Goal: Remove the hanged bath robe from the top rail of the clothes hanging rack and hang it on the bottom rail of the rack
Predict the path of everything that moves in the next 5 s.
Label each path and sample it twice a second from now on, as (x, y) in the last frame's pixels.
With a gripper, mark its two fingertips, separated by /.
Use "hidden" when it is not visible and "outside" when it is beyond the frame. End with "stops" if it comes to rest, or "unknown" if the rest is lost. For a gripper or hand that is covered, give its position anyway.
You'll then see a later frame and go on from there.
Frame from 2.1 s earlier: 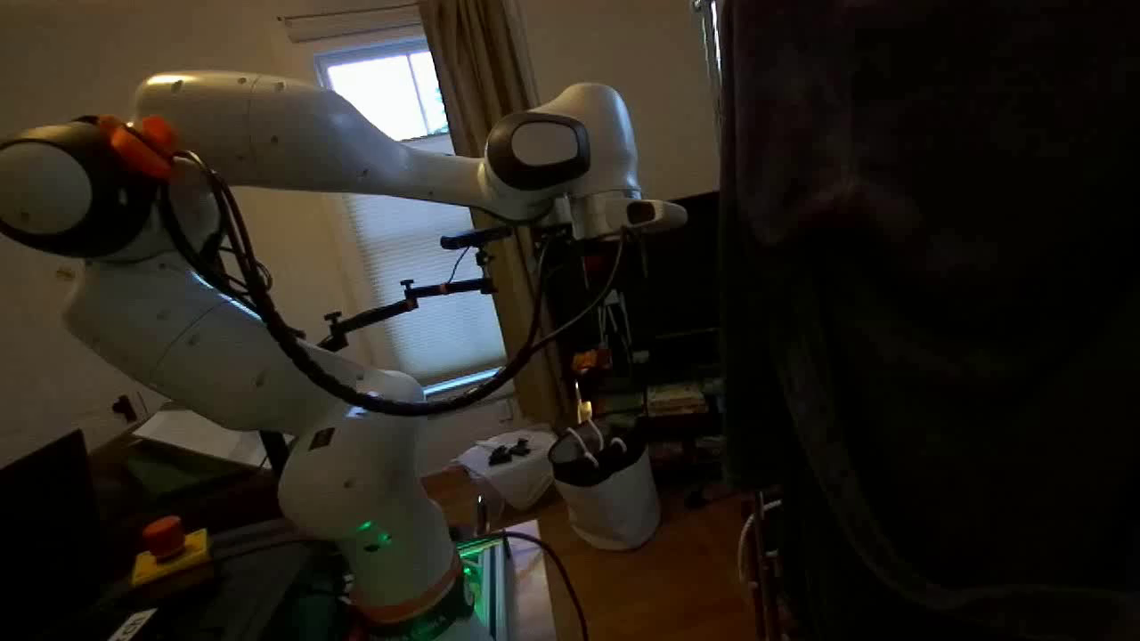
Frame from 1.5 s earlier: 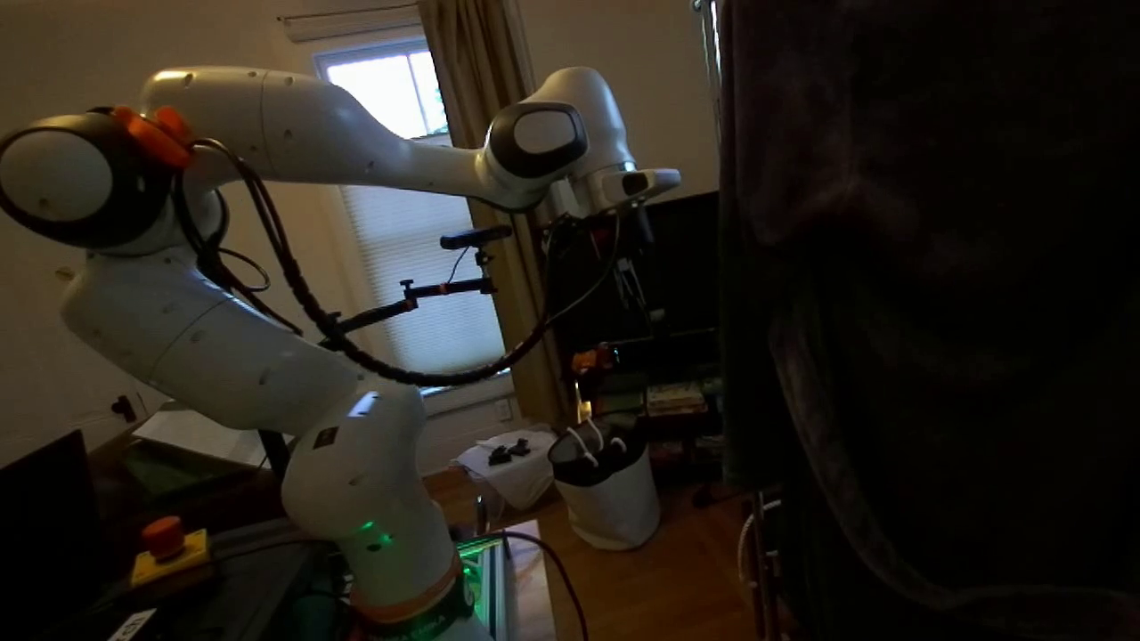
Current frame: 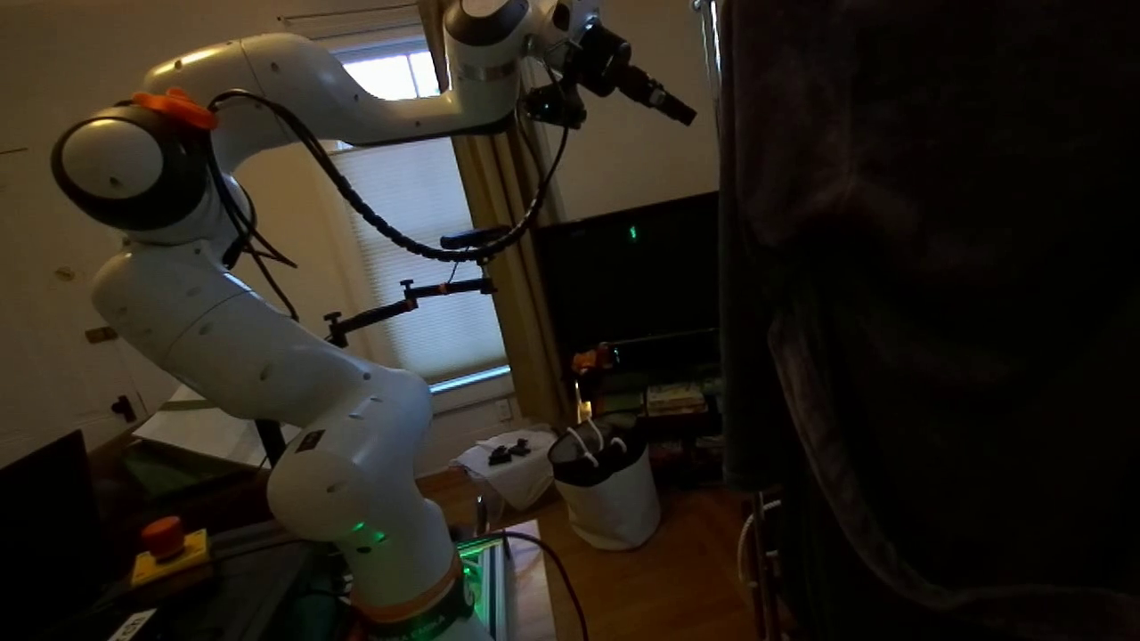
gripper: (684, 108)/(696, 116) outside outside outside outside outside outside outside outside outside outside

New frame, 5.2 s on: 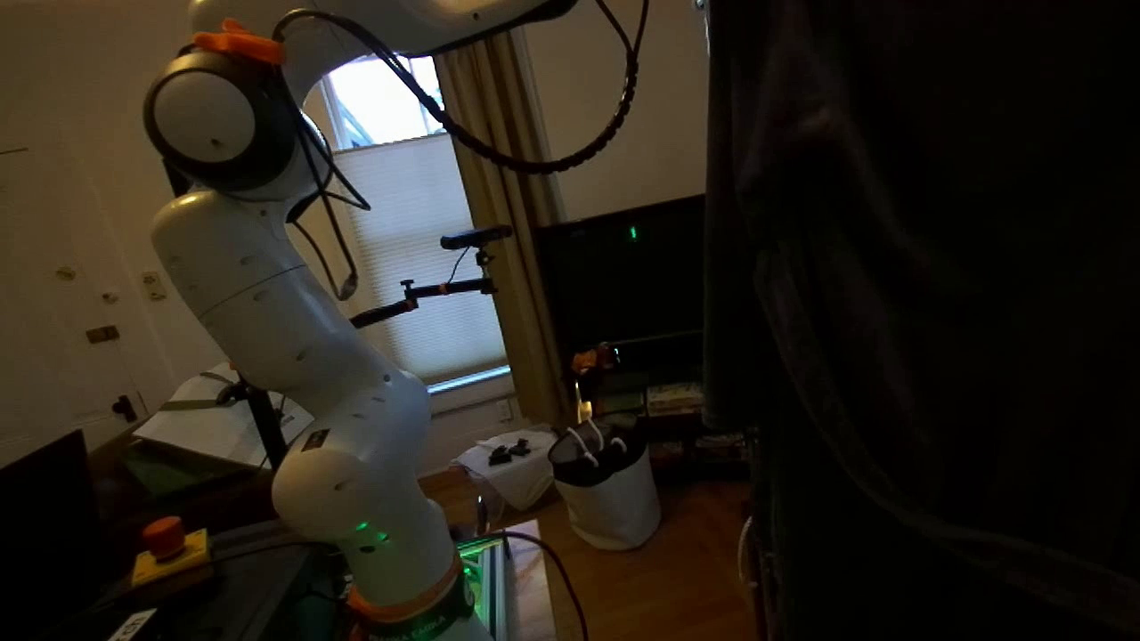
dark bath robe: (933, 313) (913, 329) (893, 345) (858, 381) (794, 454) (729, 528) (716, 547) (748, 551) (766, 563) (787, 588) (819, 611)
black clothes hanger: hidden hidden hidden hidden hidden (752, 454) (756, 461) (792, 470) (812, 476) (840, 542) (876, 609)
gripper: outside outside outside (623, 118)/(626, 118) (631, 256)/(634, 255) (674, 401)/(677, 400) (681, 424)/(684, 423) (705, 434)/(706, 433) (733, 452)/(732, 451) (753, 499)/(753, 496) (803, 604)/(802, 600)

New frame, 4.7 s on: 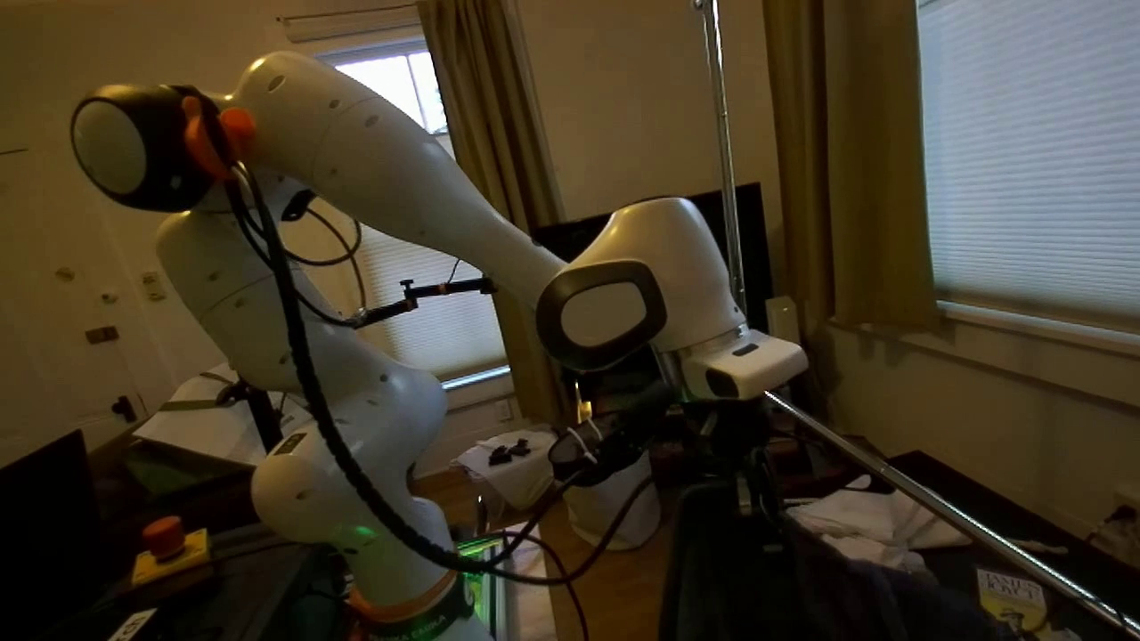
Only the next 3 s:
dark bath robe: (798, 602) (823, 613) (832, 618) (853, 621) (879, 625) (896, 628) (908, 630)
black clothes hanger: (855, 584) (889, 615) (914, 625) (926, 627) hidden hidden hidden
gripper: (786, 568)/(786, 564) (797, 612)/(796, 608) (802, 610)/(800, 606) outside/(852, 639) (903, 634)/(899, 630) outside outside/(891, 601)

